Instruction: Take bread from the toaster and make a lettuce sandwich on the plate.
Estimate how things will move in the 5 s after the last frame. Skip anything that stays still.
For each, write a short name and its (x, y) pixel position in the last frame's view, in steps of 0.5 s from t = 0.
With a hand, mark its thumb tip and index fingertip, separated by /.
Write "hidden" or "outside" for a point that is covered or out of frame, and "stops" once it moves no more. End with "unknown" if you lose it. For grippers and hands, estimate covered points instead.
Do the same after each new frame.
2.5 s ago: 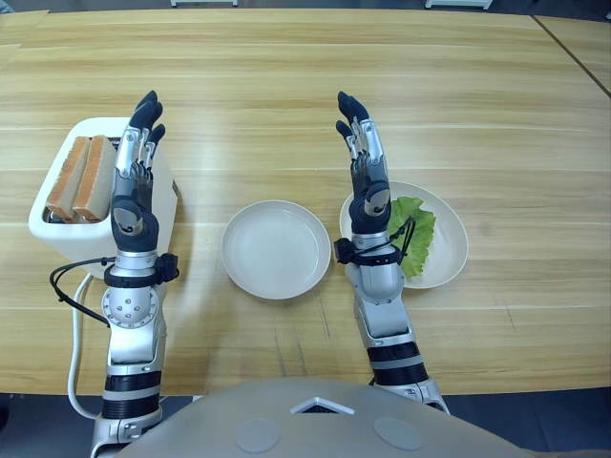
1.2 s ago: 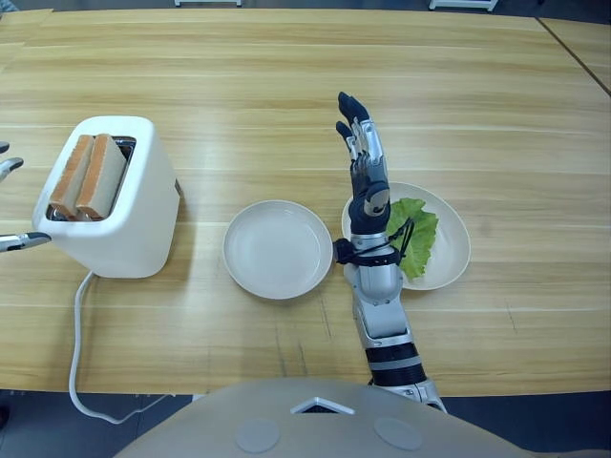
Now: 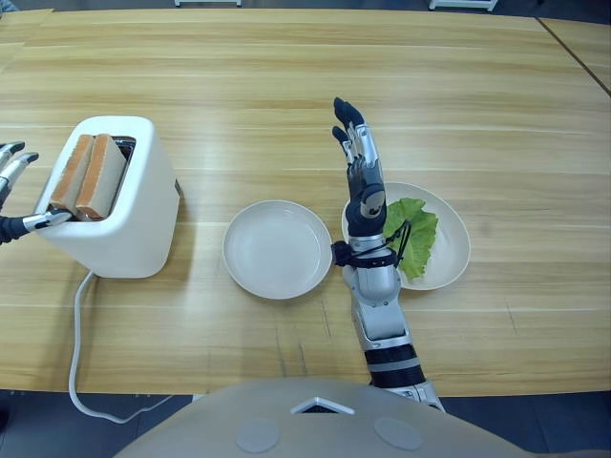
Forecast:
slice of white bread: (77, 183) (75, 181) (73, 178) (74, 178) (79, 179) (83, 180) (81, 180) (78, 180) (72, 179) (74, 173) (82, 165)
left robot hand: (73, 215)/(38, 156) (75, 213)/(38, 155) (78, 211)/(37, 154) (88, 210)/(46, 156) (103, 209)/(61, 161) (117, 209)/(76, 166) (98, 213)/(60, 162) (86, 214)/(48, 161) (82, 211)/(42, 163) (84, 200)/(50, 162) (88, 184)/(66, 158)

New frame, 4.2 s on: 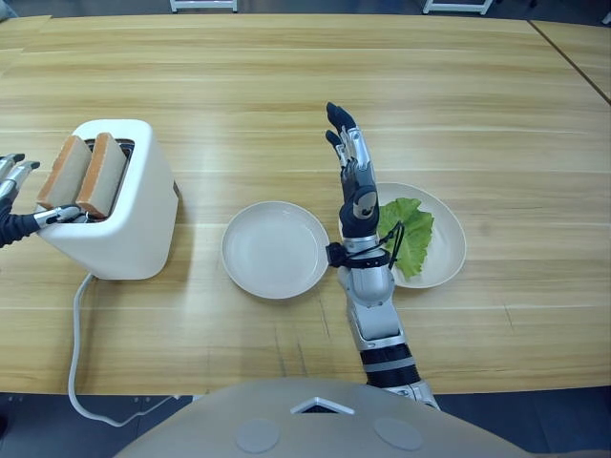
slice of white bread: (70, 178) (78, 170) (84, 161) (71, 144) (64, 151) (79, 182) (78, 181) (77, 179) (77, 180) (77, 176) (81, 176)
left robot hand: (81, 210)/(40, 164) (85, 193)/(57, 160) (87, 177)/(69, 155) (63, 155)/(48, 133) (34, 123)/(14, 104) (47, 126)/(30, 106) (78, 179)/(68, 138) (88, 211)/(54, 153) (82, 215)/(46, 162) (83, 208)/(43, 156) (88, 204)/(63, 161)

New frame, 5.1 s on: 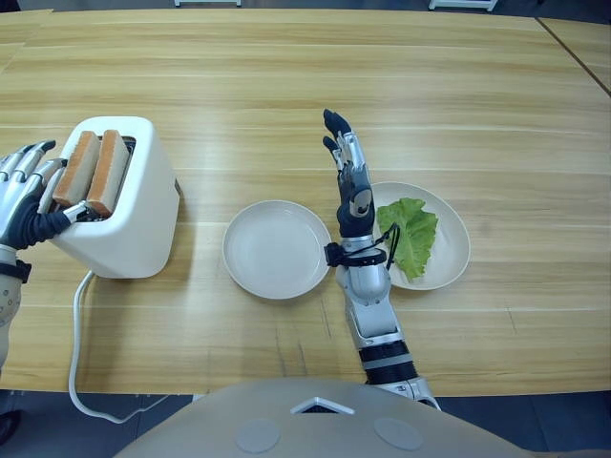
slice of white bread: (81, 176) (68, 153) (58, 121) (105, 91) (273, 195) (276, 228) (277, 248) stops
left robot hand: (89, 203)/(68, 162) (62, 167)/(45, 140) (36, 124)/(24, 108) (65, 89)/(58, 70) (256, 173)/(260, 147) (261, 197)/(262, 178) (254, 196)/(243, 183) (239, 184)/(239, 165) (230, 178)/(236, 154) stops
right robot hand: (366, 191)/(335, 114) (362, 191)/(332, 116) (366, 189)/(336, 115) (415, 172)/(382, 103) (486, 158)/(452, 86) (464, 163)/(432, 93) (445, 158)/(423, 93) (421, 216)/(416, 156) (404, 258)/(407, 205) (407, 260)/(405, 224) (411, 235)/(405, 222)

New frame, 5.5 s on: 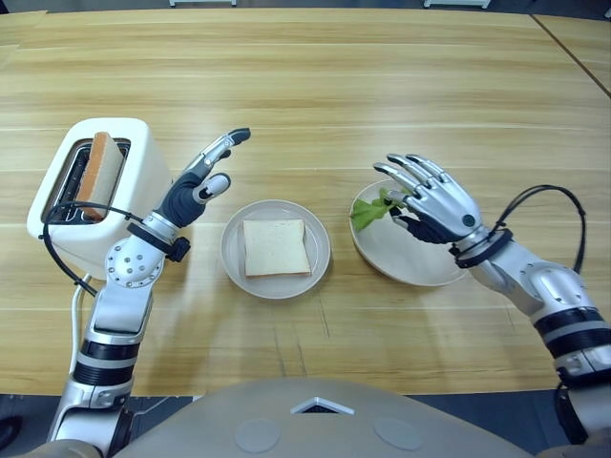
slice of white bread: (100, 177) (102, 177) (103, 177) (105, 176) (106, 176) (108, 176) (106, 172) (95, 157) (88, 133) (77, 126) (99, 152)
green lettuce leaf: (380, 210) (334, 222) (288, 235) (271, 241) (273, 243) stops
left robot hand: (226, 177)/(230, 153) (226, 174)/(230, 149) (225, 171)/(229, 145) (203, 174)/(199, 144) (166, 181)/(148, 147) (129, 188)/(97, 149) (103, 165)/(88, 145) (86, 136)/(74, 131) (65, 114)/(54, 109) (59, 103)/(50, 98) (54, 95)/(50, 88)
right robot hand: (391, 211)/(386, 200) (347, 227)/(338, 216) (303, 243)/(290, 232) (286, 254)/(268, 230) (288, 263)/(263, 215) (289, 272)/(258, 200) (285, 273)/(255, 201) (284, 275)/(253, 202) stops

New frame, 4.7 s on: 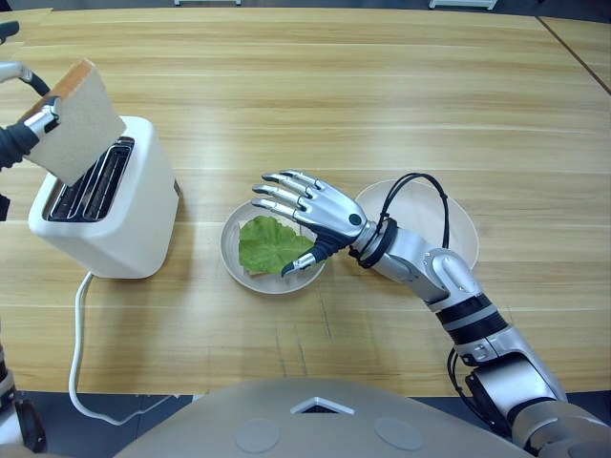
slice of white bread: (73, 123) (116, 172) (116, 172) (116, 172) (116, 172) (116, 168) (111, 150) (107, 132) (161, 164) (216, 196) (270, 228)
green lettuce leaf: (274, 245) (274, 245) (274, 245) (274, 245) (274, 245) (274, 245) (274, 245) (274, 245) (275, 250) (277, 254) (278, 259)
left robot hand: (56, 98)/(48, 94) (52, 93)/(52, 84) (183, 214)/(176, 137) (176, 212)/(165, 133) (170, 210)/(155, 129) (161, 204)/(146, 126) (145, 181)/(144, 127) (129, 158)/(141, 128) (176, 190)/(190, 163) (224, 221)/(239, 198) (271, 253)/(288, 234)
right robot hand: (282, 276)/(251, 202) (281, 275)/(251, 201) (280, 276)/(249, 202) (278, 274)/(248, 201) (277, 273)/(246, 200) (276, 272)/(245, 199) (275, 274)/(245, 201) (274, 275)/(244, 202) (296, 257)/(275, 181) (318, 239)/(305, 160) (340, 221)/(336, 138)

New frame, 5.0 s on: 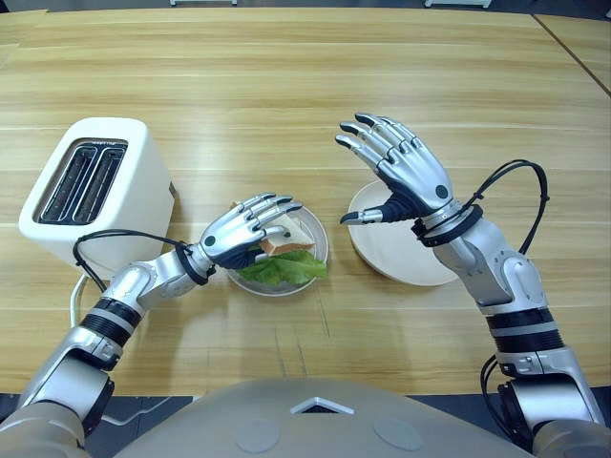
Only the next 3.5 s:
slice of white bread: (274, 247) (274, 249) (274, 249) (274, 249) (274, 249) (277, 223) hidden hidden
slice of white bread: (270, 228) (272, 234) (272, 234) (272, 234) (272, 234) (275, 208) (268, 180) (257, 150)
green lettuce leaf: (278, 259) (278, 259) (278, 259) (278, 258) (278, 258) (280, 230) (274, 200) (265, 170)
small round plate: (274, 247) (275, 248) (275, 248) (275, 248) (275, 248) (278, 223) (272, 195) (263, 166)
left robot hand: (271, 253)/(288, 234) (271, 273)/(290, 236) (259, 298)/(295, 219) (244, 323)/(265, 283) (230, 349)/(235, 346) (258, 295)/(262, 291) (266, 245)/(268, 239) (270, 195)/(270, 189)
right robot hand: (340, 221)/(336, 138) (336, 224)/(330, 141) (333, 227)/(327, 146) (327, 280)/(322, 238) (322, 333)/(318, 330) (292, 309)/(288, 305) (281, 258)/(278, 251) (276, 201)/(273, 190)

